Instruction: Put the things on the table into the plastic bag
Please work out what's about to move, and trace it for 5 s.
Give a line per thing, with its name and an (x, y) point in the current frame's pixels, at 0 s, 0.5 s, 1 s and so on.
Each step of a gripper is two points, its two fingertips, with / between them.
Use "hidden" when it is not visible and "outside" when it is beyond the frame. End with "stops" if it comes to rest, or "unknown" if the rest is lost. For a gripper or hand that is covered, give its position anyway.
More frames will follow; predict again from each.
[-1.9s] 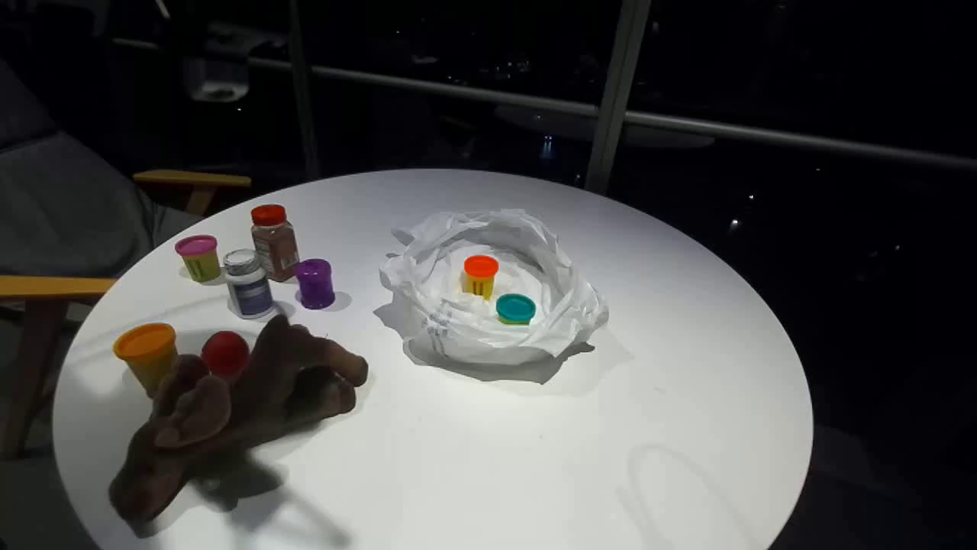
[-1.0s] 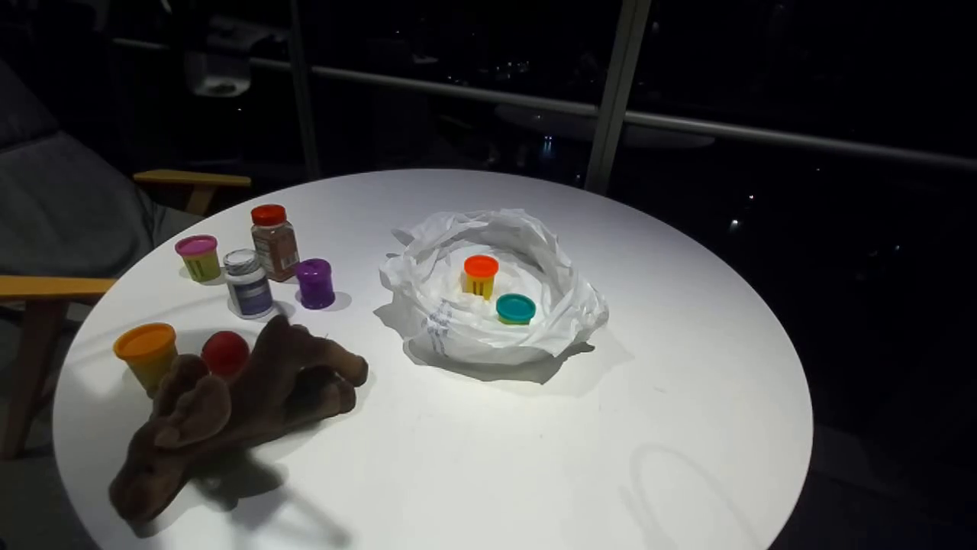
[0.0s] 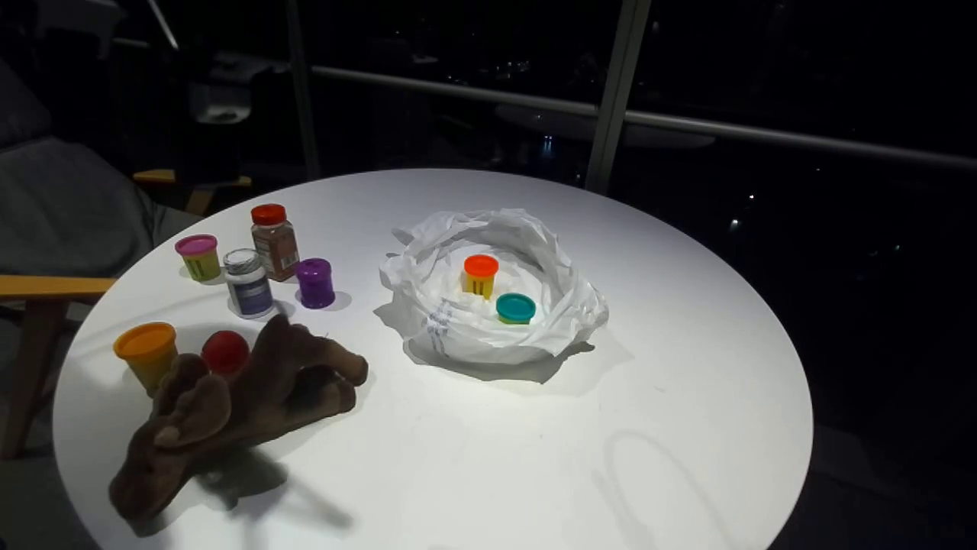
purple plastic cup: (314, 284) (314, 284) (314, 284) (314, 284) (314, 284) (316, 284) (340, 267) (396, 225) (441, 206) (460, 251) (478, 296)
gripper: (219, 181)/(101, 146) (268, 245)/(180, 225) (303, 245)/(237, 225) (324, 260)/(271, 239) (341, 273)/(295, 256) (342, 283)/(302, 268) (336, 278)/(313, 269) (376, 184)/(353, 182) (476, 206)/(451, 203) (489, 275)/(464, 268) (503, 304)/(472, 291)

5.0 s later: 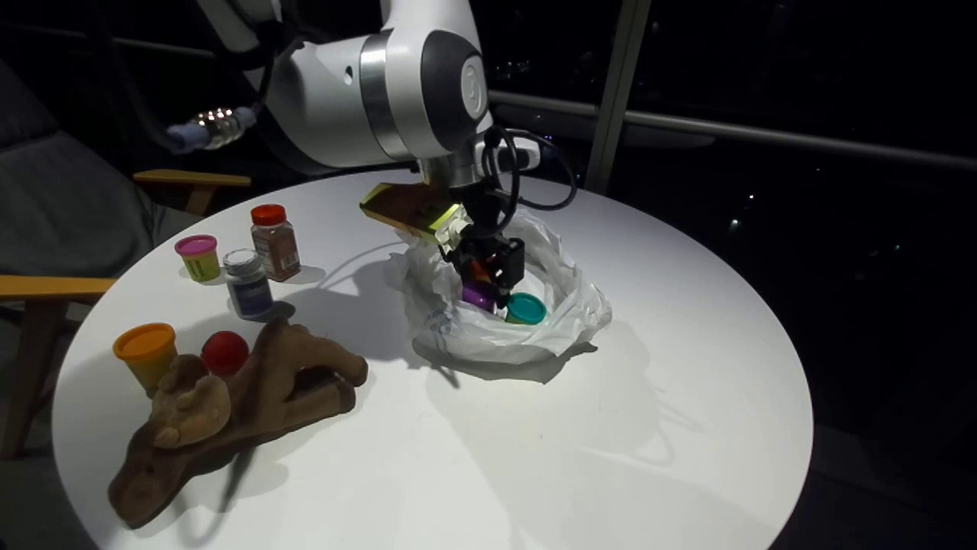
spice jar with red lid: (275, 243) (275, 243) (275, 243) (275, 243) (276, 240) (281, 241) (285, 243) (305, 220) (387, 168) (461, 182) (480, 210)
gripper: (503, 304)/(472, 291) (458, 235)/(409, 222) (320, 174)/(262, 163) (304, 228)/(249, 216) (287, 222)/(232, 212) (301, 217)/(250, 210) (306, 225)/(280, 221) (324, 201)/(300, 199) (409, 140)/(385, 146) (481, 161)/(457, 164) (501, 193)/(479, 191)

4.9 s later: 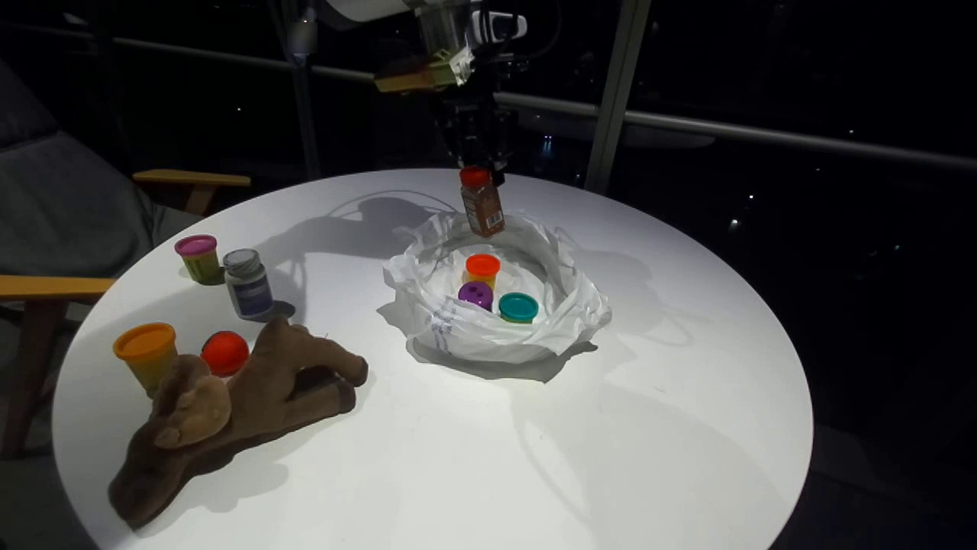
spice jar with red lid: (481, 202) (478, 233) stops
white bottle with blue label: (247, 284) (247, 284) (247, 284) (247, 284) (247, 284) (247, 284) (247, 284) (247, 284) (267, 275) (331, 208) (416, 177)
gripper: (500, 184)/(477, 183) (497, 220)/(475, 215) (505, 193)/(464, 187) (414, 149)/(369, 149) (344, 200)/(289, 200) (313, 235)/(248, 233) (291, 257)/(219, 254) (285, 267)/(214, 263) (273, 269)/(238, 267) (308, 210)/(275, 208) (438, 140)/(408, 140)

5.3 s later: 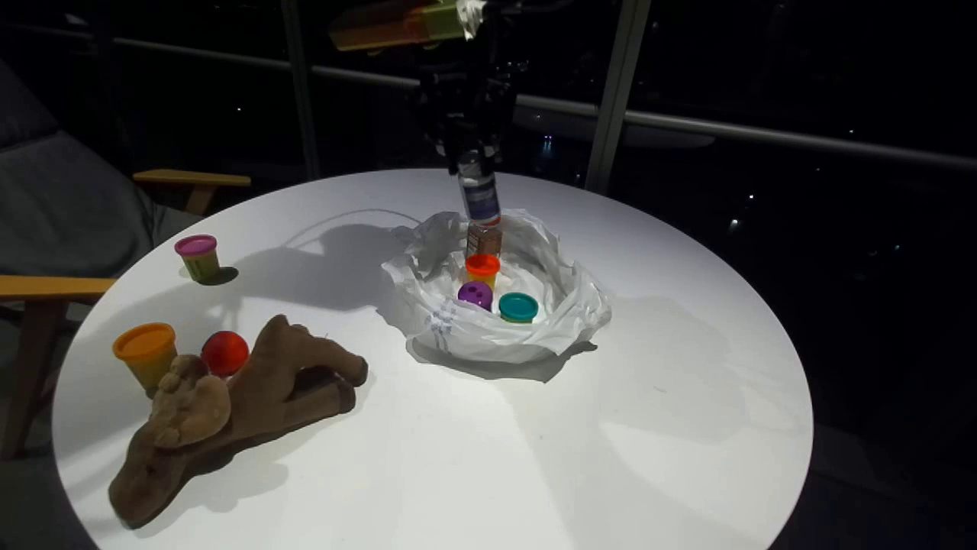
white bottle with blue label: (478, 188) (518, 250) (537, 270) (545, 280) stops
play-dough tub with pink lid: (198, 258) (198, 258) (198, 258) (198, 258) (198, 258) (198, 258) (198, 258) (198, 258) (198, 258) (206, 248) (254, 209)
gripper: (490, 176)/(461, 175) (531, 243)/(504, 239) (548, 262)/(524, 254) (558, 261)/(518, 244) (471, 193)/(425, 179) (326, 206)/(273, 195) (290, 234)/(230, 226) (243, 230)/(179, 228) (224, 245)/(158, 244) (215, 257)/(176, 257) (264, 212)/(232, 215)

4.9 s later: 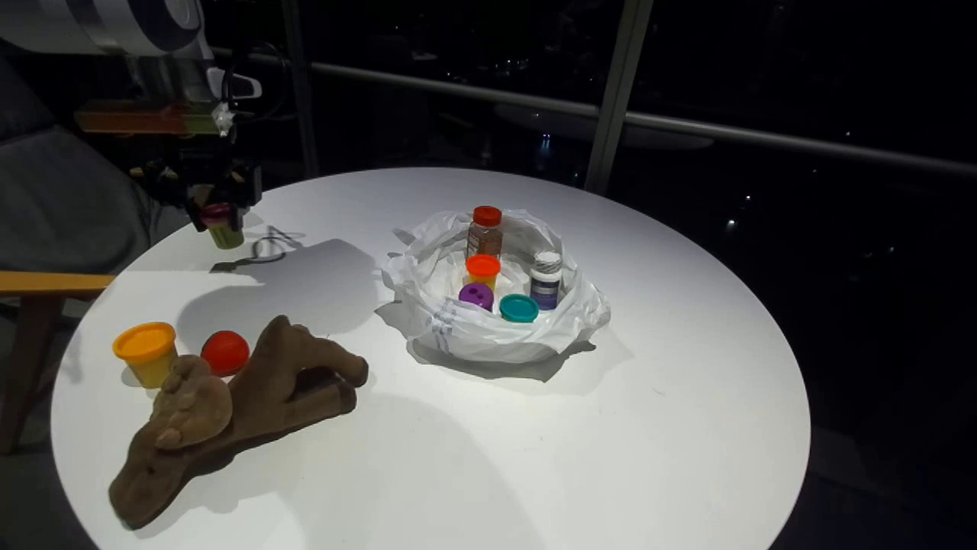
play-dough tub with pink lid: (223, 226) (336, 184) (412, 195) (437, 219) (444, 243) (447, 254) (450, 258) stops
gripper: (238, 230)/(206, 231) (358, 171)/(328, 177) (447, 208)/(417, 212) (465, 235)/(436, 235) (457, 248)/(430, 245) (462, 264)/(436, 259) (470, 252)/(425, 244) (454, 214)/(406, 205) (370, 207)/(328, 194) (297, 274)/(266, 247) (263, 310)/(243, 273)

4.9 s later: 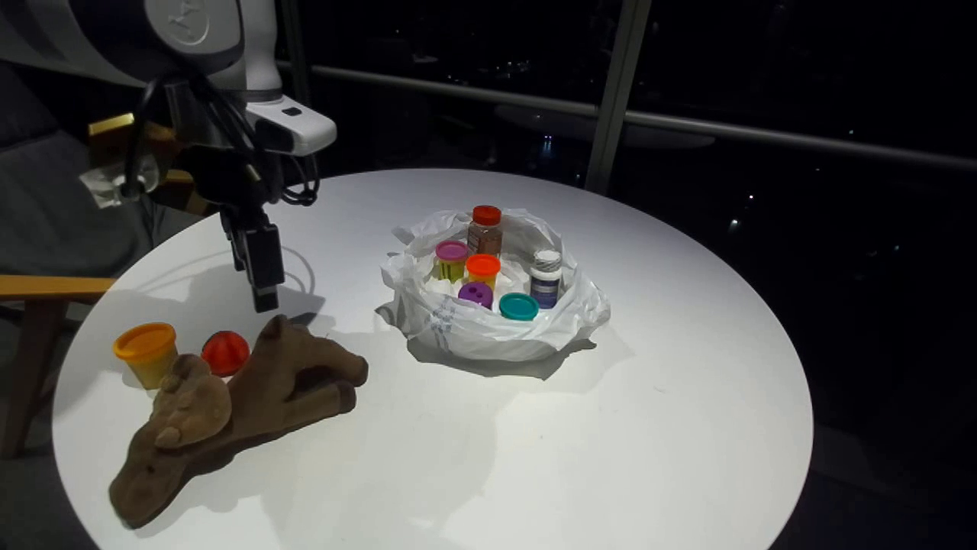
red ball: (224, 353) (224, 353) (224, 353) (224, 353) (224, 353) (227, 354) (229, 354) (251, 278) (395, 183) (476, 213) (510, 240)
gripper: (268, 307)/(246, 270) (237, 334)/(220, 293) (220, 348)/(207, 303) (228, 369)/(217, 321) (220, 377)/(206, 329) (214, 373)/(207, 347) (215, 370)/(207, 345) (240, 299)/(225, 282) (394, 199)/(371, 190) (496, 222)/(471, 215) (523, 261)/(498, 254)

